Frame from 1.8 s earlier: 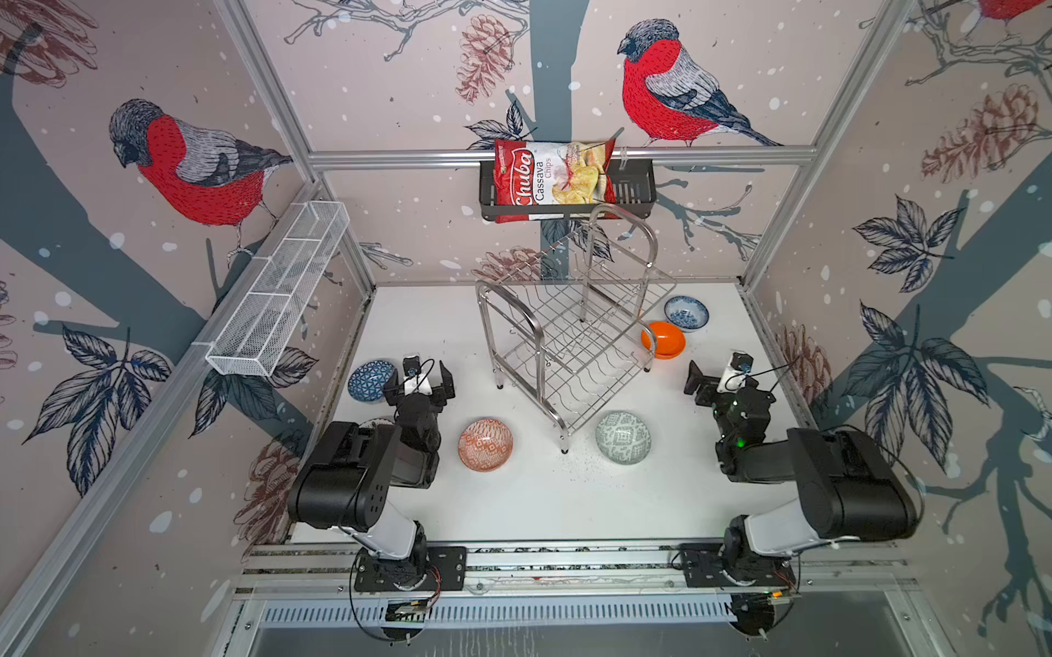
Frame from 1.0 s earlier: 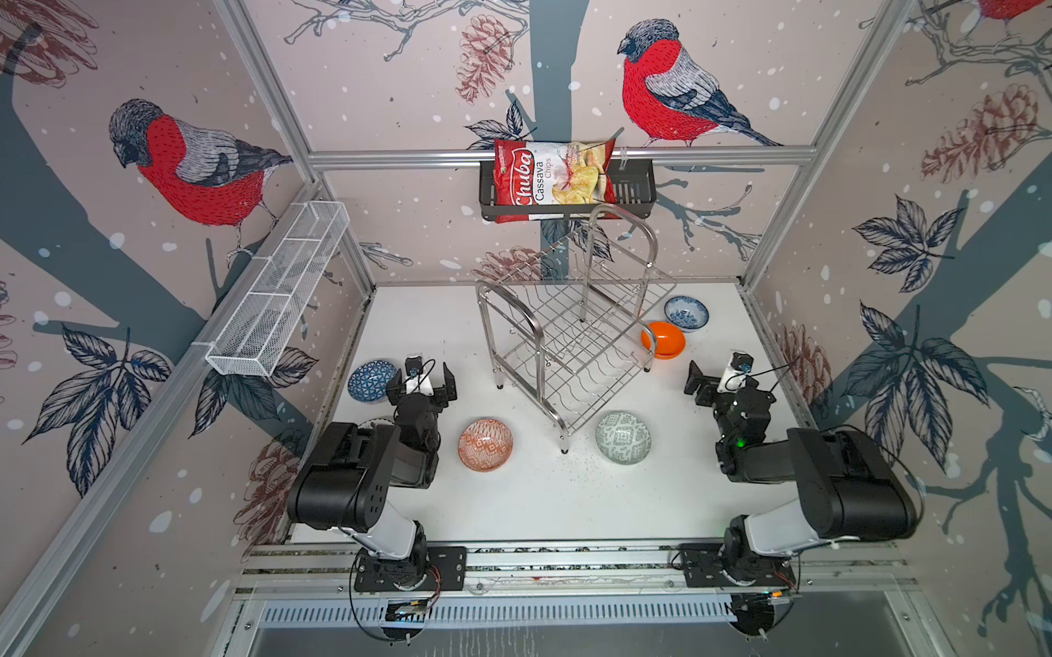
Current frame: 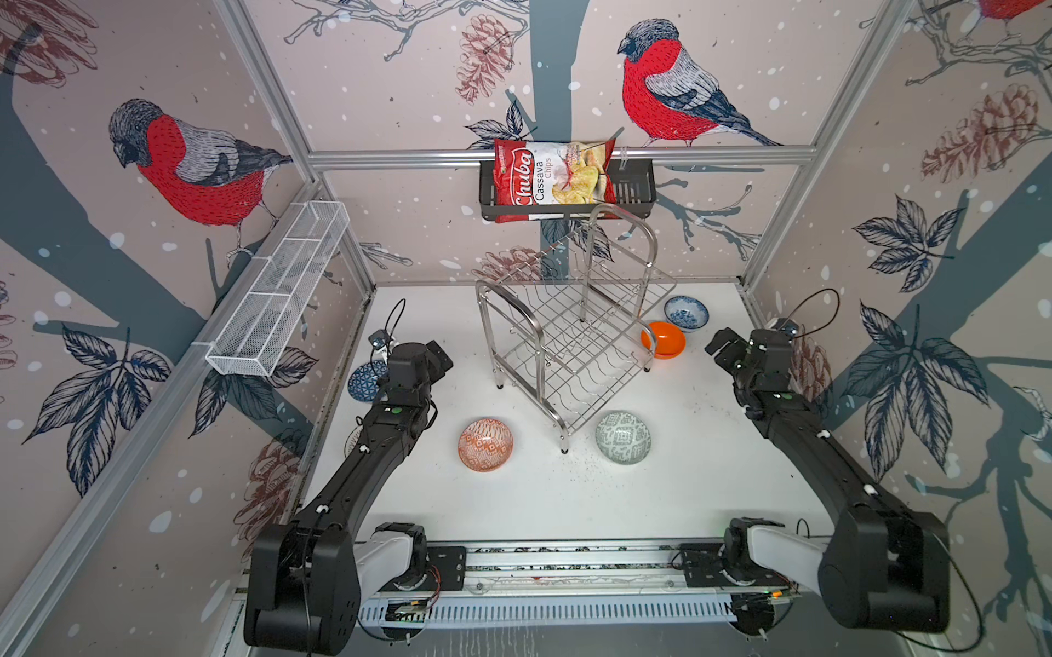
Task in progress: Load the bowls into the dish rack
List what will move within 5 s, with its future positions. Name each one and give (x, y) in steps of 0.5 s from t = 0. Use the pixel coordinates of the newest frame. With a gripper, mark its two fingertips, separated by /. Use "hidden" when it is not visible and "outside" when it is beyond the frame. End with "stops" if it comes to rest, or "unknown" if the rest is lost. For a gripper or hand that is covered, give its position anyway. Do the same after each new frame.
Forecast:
chrome two-tier dish rack: (572, 333) (572, 333) (572, 333) (569, 328) (552, 306) (552, 294) (537, 294) (542, 297) stops
robot's left gripper: (399, 369)/(434, 345) (442, 400)/(461, 366) (464, 389)/(478, 355) (473, 375)/(485, 341) (472, 366)/(486, 333) (469, 362)/(483, 330) (457, 366)/(474, 334) (454, 374)/(474, 342) (458, 376)/(478, 345) (457, 370)/(478, 339) (453, 385)/(475, 354)
robot's right gripper: (718, 334)/(751, 359) (645, 323)/(674, 335) (633, 330)/(658, 339) (629, 328)/(646, 332) (615, 334)/(624, 335) (607, 327)/(615, 329) (591, 328)/(599, 328) (604, 325)/(612, 325) stops

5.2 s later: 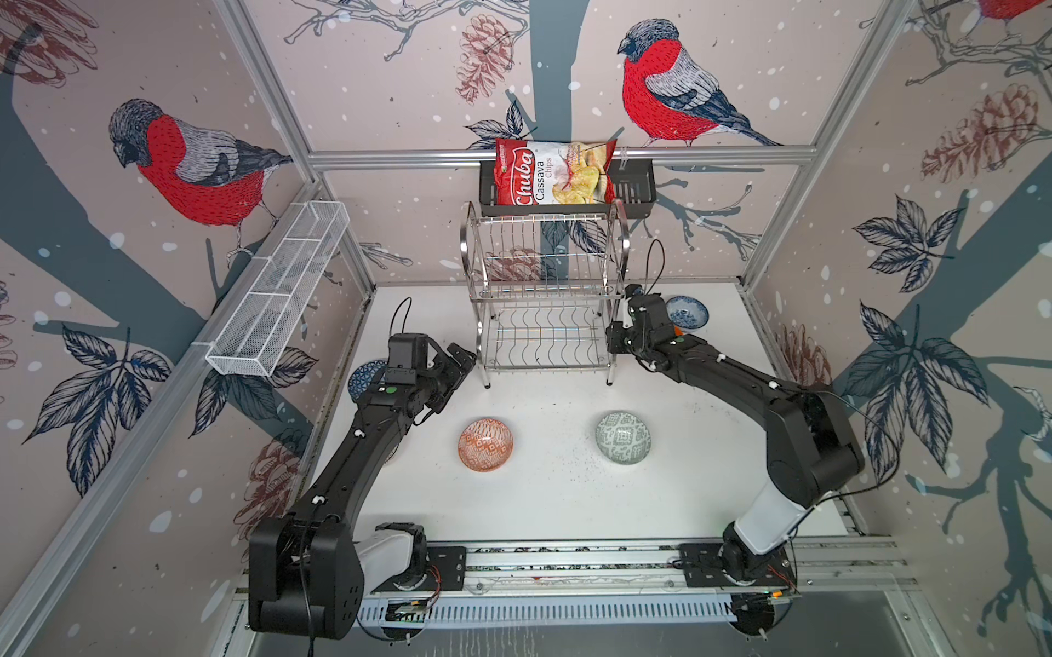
orange patterned bowl with blue-white outside: (485, 443) (485, 443) (485, 443) (485, 443) (485, 443) (485, 443) (488, 442) (509, 433) (544, 419) hidden hidden
robot's left gripper: (453, 387)/(475, 356) (446, 386)/(471, 355) (431, 401)/(460, 371) (444, 425)/(473, 395) (439, 461)/(465, 440) (450, 462)/(466, 450) (464, 454)/(475, 446) (486, 447)/(493, 443) (527, 432)/(534, 429) (499, 423)/(530, 407) (447, 423)/(487, 405)
robot's right gripper: (606, 332)/(615, 332) (601, 328)/(636, 328) (616, 345)/(654, 349) (603, 370)/(642, 377) (582, 392)/(620, 397) (575, 392)/(614, 397) (583, 391)/(622, 397) (597, 390)/(635, 398) (604, 391)/(643, 400) (588, 397)/(627, 401) (523, 420)/(564, 411)

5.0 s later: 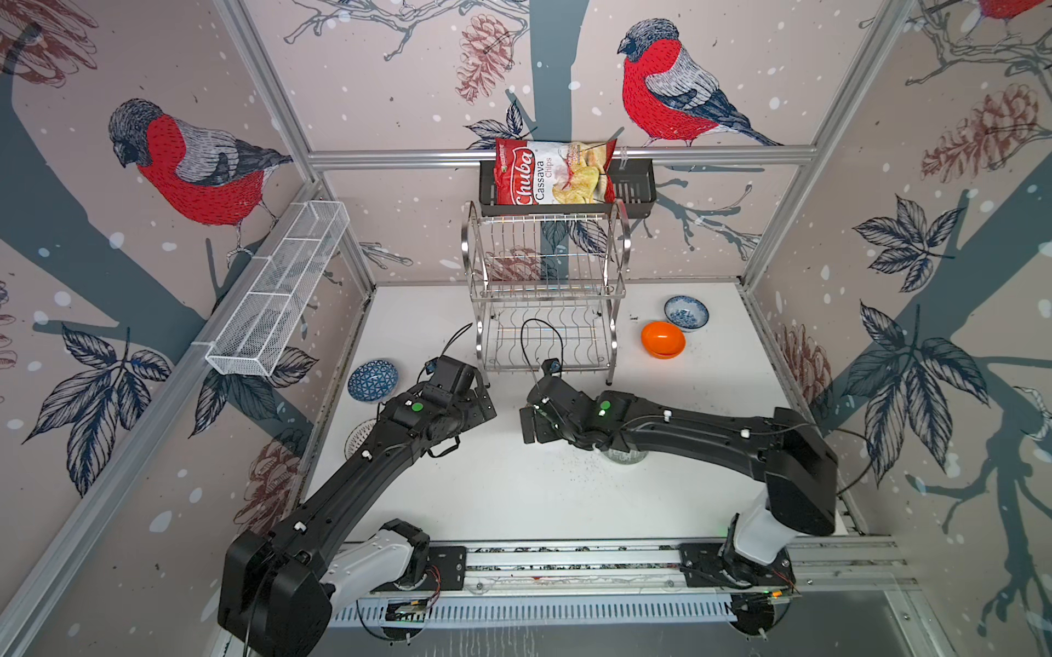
orange patterned bowl with blue-white outside: hidden hidden hidden hidden (547, 417) (545, 409) (543, 388) (540, 367) (537, 349) (531, 335) (519, 325)
robot's left gripper: (447, 423)/(487, 405) (427, 440)/(468, 419) (432, 446)/(467, 419) (438, 443)/(473, 419) (442, 452)/(474, 426) (449, 450)/(478, 421) (458, 407)/(484, 377) (463, 379)/(488, 351) (466, 377)/(488, 351) (460, 362)/(486, 341) (462, 365)/(487, 343)
robot's right gripper: (523, 420)/(564, 411) (504, 426)/(539, 420) (502, 430)/(527, 425) (512, 425)/(528, 423) (524, 421)/(527, 421) (519, 407)/(520, 406) (539, 369)/(540, 370) (538, 354)/(539, 353) (530, 344)/(530, 344) (528, 332)/(528, 332) (518, 319)/(518, 319)

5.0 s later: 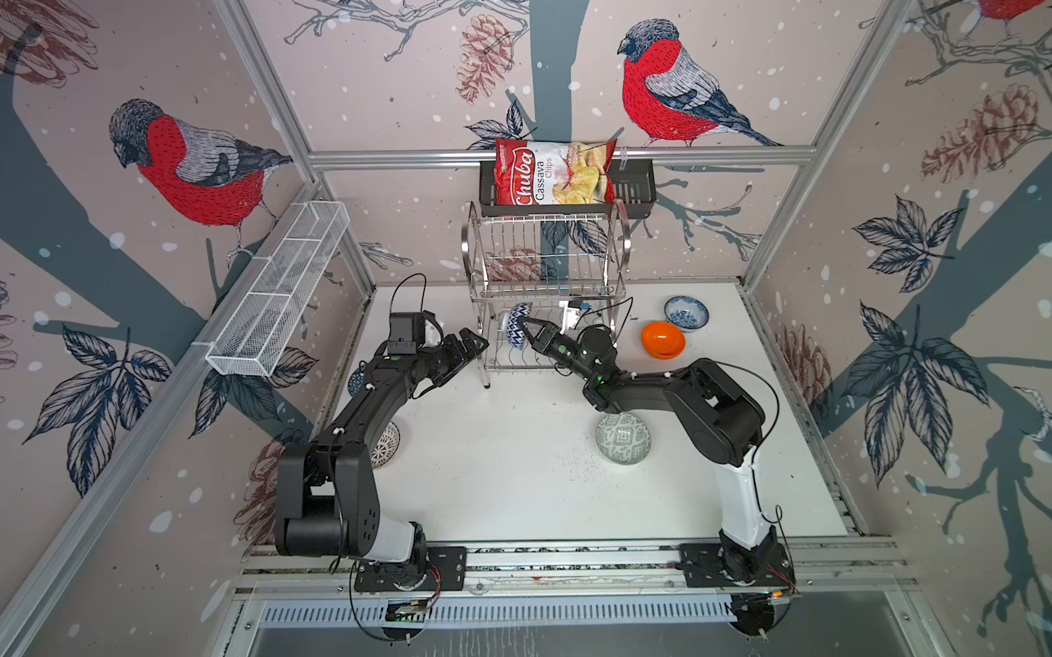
robot's right gripper: (518, 319)/(518, 319) (513, 307)/(513, 307) (512, 305)/(512, 305) (509, 301)/(510, 301) stops

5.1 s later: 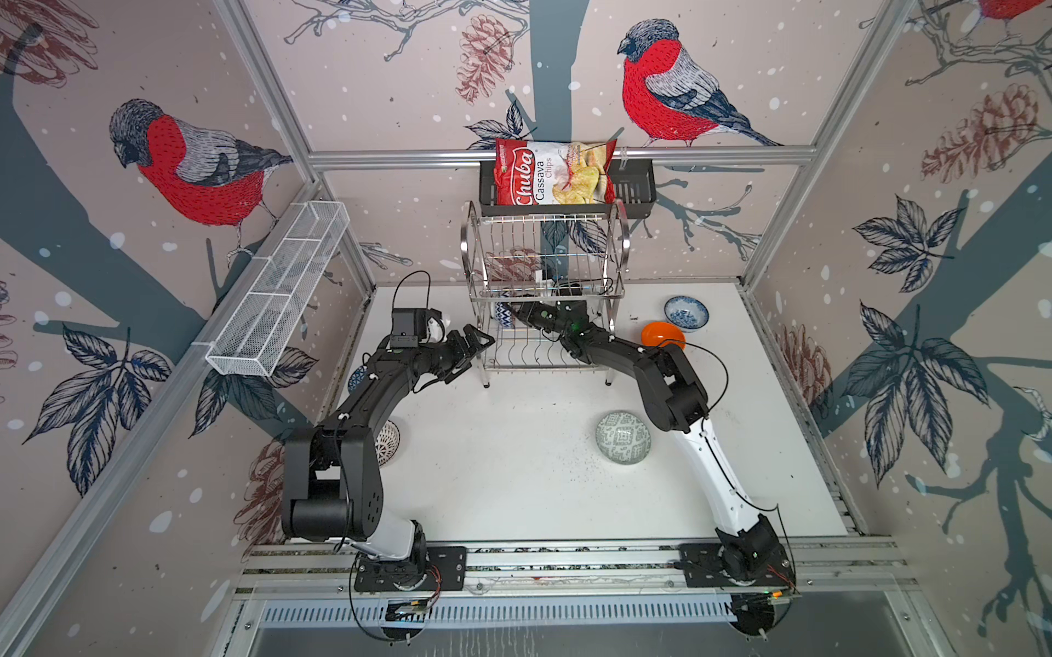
robot's right gripper: (502, 301)/(506, 303) (502, 300)/(506, 304) (503, 301)/(506, 304) (504, 299)/(508, 304) (505, 298)/(510, 303) (505, 293)/(509, 300) (504, 292)/(509, 300) (507, 299)/(513, 308) (510, 304)/(518, 318) (511, 308)/(521, 326) (508, 315)/(519, 333)

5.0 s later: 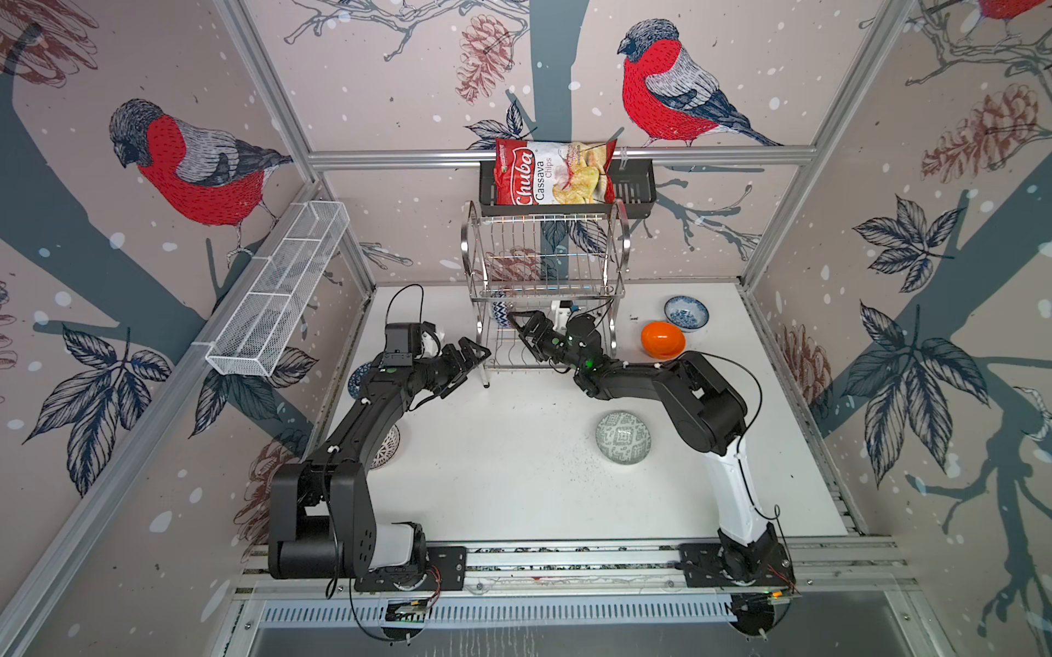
white bowl with brown lattice pattern: (373, 442) (373, 442) (373, 442) (373, 442) (373, 442) (373, 441) (372, 440) (398, 433) (464, 420) (521, 417) (537, 416)
robot's left gripper: (467, 376)/(489, 353) (465, 373)/(488, 351) (461, 372)/(485, 350) (439, 381)/(469, 356) (403, 400)/(441, 376) (383, 436)/(415, 416) (396, 433)/(408, 426) (404, 430)/(407, 428) (485, 407)/(488, 406) (542, 408)/(545, 407) (561, 414)/(567, 413)
robot's right gripper: (508, 315)/(519, 333) (509, 321)/(520, 337) (511, 328)/(527, 340) (522, 344)/(553, 344) (550, 355)/(586, 356) (551, 362)/(588, 361) (548, 363)/(585, 359) (556, 359)/(593, 358) (565, 344)/(602, 346) (604, 356)/(640, 363) (624, 368)/(660, 378)

